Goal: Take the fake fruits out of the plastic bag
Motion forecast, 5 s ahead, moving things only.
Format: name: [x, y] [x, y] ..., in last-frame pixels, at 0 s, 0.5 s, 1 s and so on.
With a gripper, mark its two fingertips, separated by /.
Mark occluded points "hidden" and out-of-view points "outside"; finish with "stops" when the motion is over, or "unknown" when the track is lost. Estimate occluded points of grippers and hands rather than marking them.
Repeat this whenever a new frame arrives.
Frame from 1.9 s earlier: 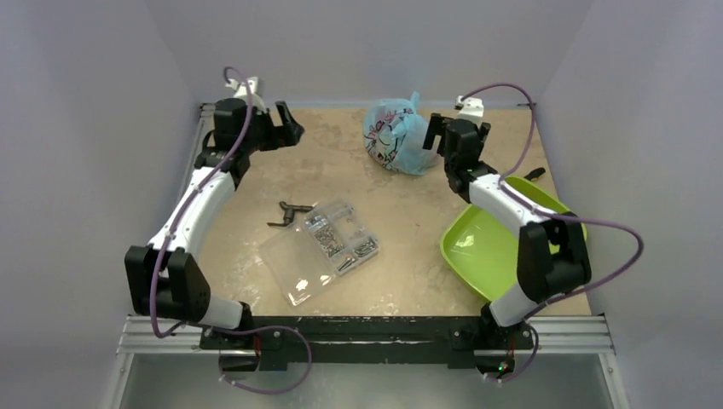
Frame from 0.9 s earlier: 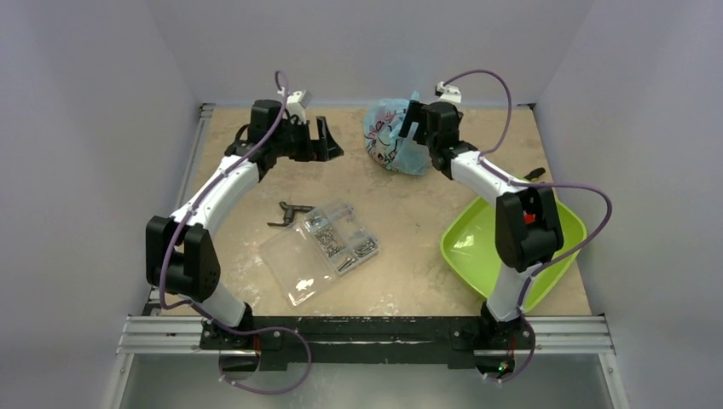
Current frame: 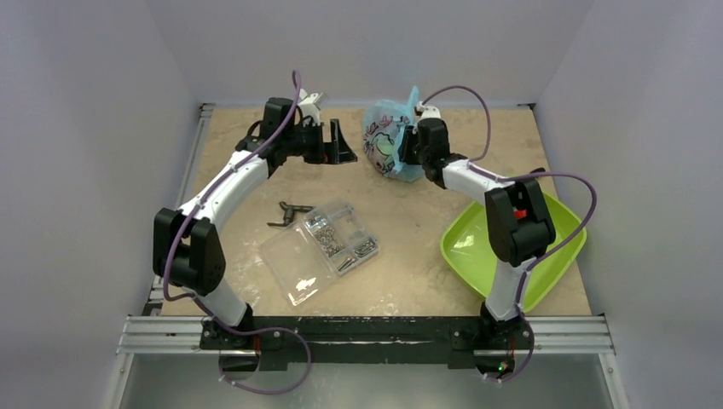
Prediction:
light blue printed plastic bag: [393, 139] [391, 164] [395, 188] [396, 197] [398, 200] [404, 206] [404, 207] [400, 200] [395, 194] stops
robot's left gripper: [336, 157]/[356, 158] [344, 169]/[362, 167] [360, 177]/[381, 183] [369, 178]/[393, 190] [387, 188]/[399, 195] [400, 197]/[400, 197] [399, 196]/[399, 196] [393, 186]/[393, 186] [385, 177]/[385, 177] [371, 167]/[371, 167] [373, 168]/[373, 168]
robot's right gripper: [399, 149]/[404, 150] [405, 182]/[405, 182] [404, 215]/[405, 215] [403, 224]/[404, 224] [403, 226]/[406, 226] [406, 214]/[418, 214] [408, 195]/[418, 196] [405, 194]/[414, 195] [408, 190]/[408, 190] [424, 199]/[424, 199] [406, 163]/[421, 161]

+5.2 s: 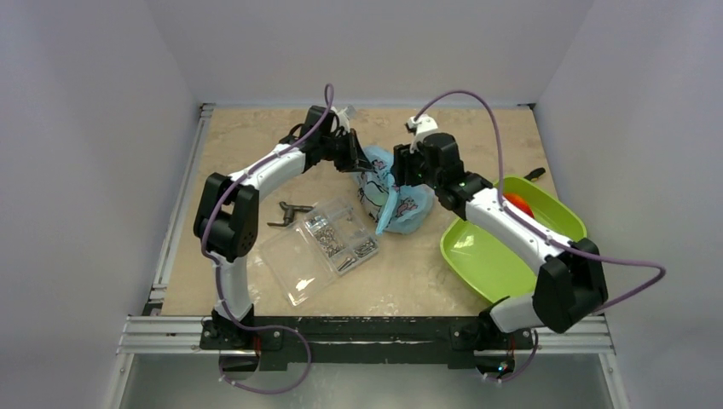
robot's left gripper: [374, 168]/[374, 168] [373, 169]/[373, 169] [369, 170]/[369, 170] [350, 147]/[375, 152] [372, 157]/[393, 171] [372, 165]/[390, 177] [382, 173]/[382, 173] [372, 161]/[372, 161] stops
robot's right gripper: [392, 169]/[406, 165] [390, 182]/[392, 181] [424, 173]/[424, 173] [416, 172]/[416, 172] [408, 179]/[408, 179] [408, 182]/[408, 182] [406, 185]/[406, 185] [428, 190]/[428, 190] [413, 177]/[432, 175] [383, 174]/[401, 165] [405, 170]/[405, 170]

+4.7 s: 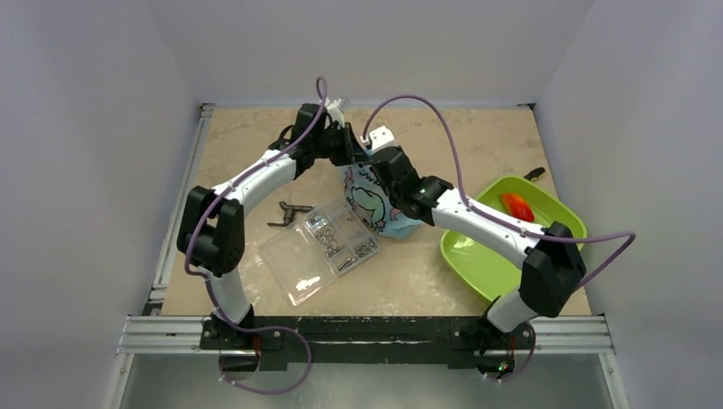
light blue printed plastic bag: [385, 193] [388, 194] [389, 195] [390, 196] [390, 196] [388, 194] [391, 196] [395, 168] [406, 141] [412, 145] [415, 156]
robot's left gripper: [370, 159]/[370, 159] [371, 161]/[371, 161] [360, 158]/[369, 158] [370, 156]/[387, 169] [386, 174]/[403, 206] [417, 172]/[421, 181] [394, 149]/[394, 149] [364, 82]/[364, 82] [332, 94]/[332, 94] [376, 170]/[376, 170] [386, 173]/[386, 173]
robot's right gripper: [391, 174]/[399, 170] [436, 164]/[436, 164] [432, 166]/[432, 166] [428, 168]/[428, 168] [429, 171]/[429, 171] [425, 176]/[425, 176] [430, 174]/[430, 174] [439, 127]/[439, 127] [459, 57]/[459, 57] [442, 105]/[464, 110] [461, 118]/[492, 133]

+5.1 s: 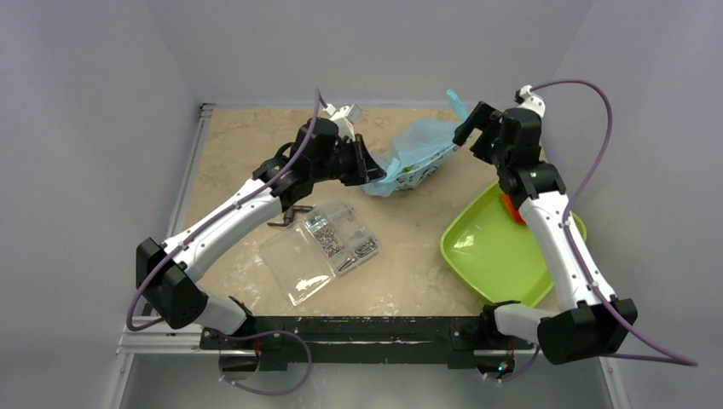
round red fake fruit: hidden hidden hidden hidden hidden hidden [406, 157] [407, 159] [409, 158] [408, 155] [416, 145]
robot's left gripper: [385, 174]/[385, 174] [388, 180]/[388, 180] [384, 185]/[389, 185] [382, 142]/[408, 153] [397, 148]/[423, 162] [405, 174]/[405, 174] [377, 132]/[377, 132] [380, 147]/[397, 149] [370, 168]/[399, 178] [387, 189]/[388, 190] [365, 194]/[365, 194]
robot's right gripper: [458, 128]/[487, 144] [437, 155]/[449, 165] [436, 164]/[436, 164] [433, 166]/[433, 166] [434, 165]/[434, 165] [435, 171]/[435, 171] [443, 209]/[443, 209] [443, 183]/[454, 186] [437, 164]/[465, 168] [445, 138]/[457, 140] [454, 86]/[454, 86]

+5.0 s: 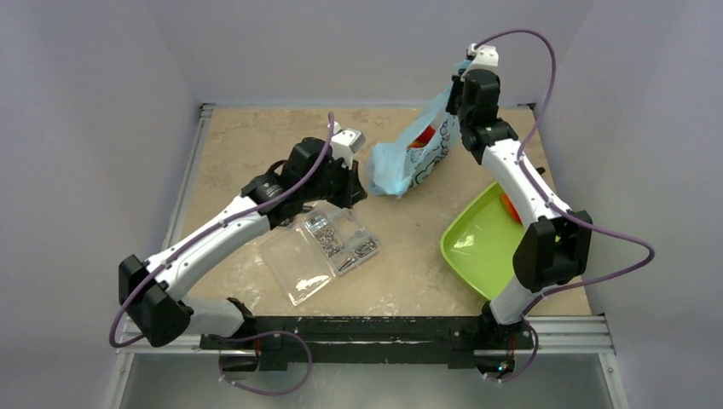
light blue printed plastic bag: [415, 148] [429, 152] [436, 150] [438, 150] [433, 159] [429, 170] [422, 167] [420, 165] [411, 164] [397, 162] [394, 164]
dark green fake avocado: hidden hidden hidden [453, 149] hidden hidden hidden [442, 173] [441, 175] [422, 169] [420, 169]
red fake strawberry: [425, 136] hidden hidden hidden [435, 154] hidden [435, 162] [433, 159] [426, 158] [408, 154] [405, 154]
round red fake fruit: [416, 145] hidden hidden hidden [424, 163] hidden [422, 172] [421, 172] [415, 173] hidden hidden
robot's left gripper: [366, 196]/[366, 196] [371, 198]/[379, 202] [409, 180]/[434, 181] [423, 181]/[423, 181] [402, 183]/[402, 183] [373, 201]/[379, 203] [386, 147]/[413, 162] [406, 152]/[422, 160] [385, 118]/[385, 118] [368, 106]/[368, 106] [345, 119]/[377, 128]
robot's right gripper: [456, 90]/[456, 90] [428, 102]/[444, 103] [445, 107]/[478, 112] [449, 141]/[474, 147] [431, 165]/[453, 176] [432, 178]/[432, 178] [426, 180]/[426, 180] [427, 181]/[427, 181] [428, 188]/[428, 188] [428, 208]/[428, 208] [427, 208]/[427, 208]

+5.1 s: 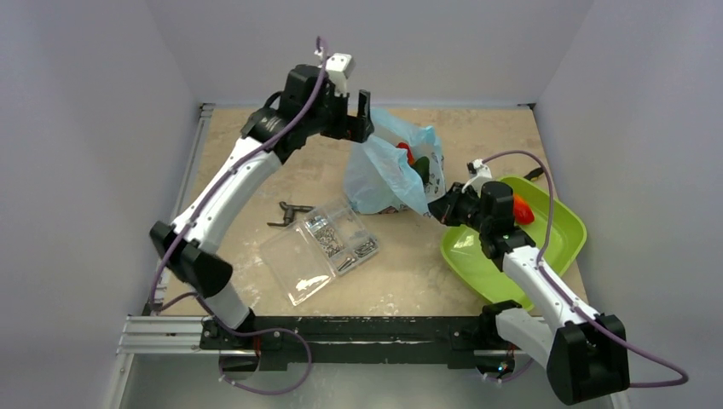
light blue printed plastic bag: [393, 165] [393, 165] [399, 169] [409, 176] [414, 179] [418, 185] [419, 193] stops
green fake apple: hidden hidden [389, 190] [393, 193] [394, 194] [397, 193] [398, 200] [399, 202] [399, 200] [398, 198] [402, 193]
robot's left gripper: [338, 121]/[372, 129] [365, 162]/[395, 160] [376, 184]/[376, 184] [373, 204]/[373, 204] [378, 216]/[378, 216] [376, 220]/[376, 220] [378, 229]/[378, 229] stops
robot's right gripper: [426, 206]/[426, 206] [423, 207]/[423, 207] [426, 204]/[426, 204] [425, 210]/[432, 211] [424, 184]/[441, 184] [380, 213]/[382, 213] [392, 203]/[395, 203] [391, 194]/[408, 198] [382, 193]/[407, 198] [380, 193]/[401, 197] [389, 187]/[412, 190]

